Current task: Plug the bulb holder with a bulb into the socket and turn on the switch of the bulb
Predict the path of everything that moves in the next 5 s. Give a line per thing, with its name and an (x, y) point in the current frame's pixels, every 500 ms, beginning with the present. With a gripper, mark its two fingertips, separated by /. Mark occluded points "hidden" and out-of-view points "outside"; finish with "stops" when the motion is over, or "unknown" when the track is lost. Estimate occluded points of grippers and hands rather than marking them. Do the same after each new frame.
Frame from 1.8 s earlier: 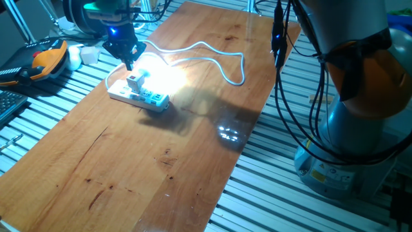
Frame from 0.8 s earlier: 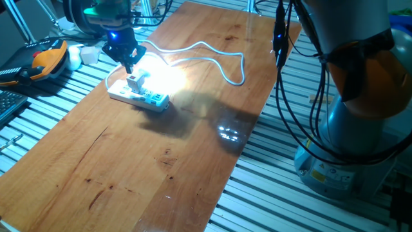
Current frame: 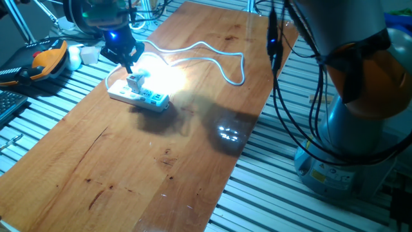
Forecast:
gripper: (130, 70)/(130, 70) (130, 70)/(130, 70) (131, 70)/(131, 70) (138, 73)/(138, 73) (144, 71)/(144, 71) stops

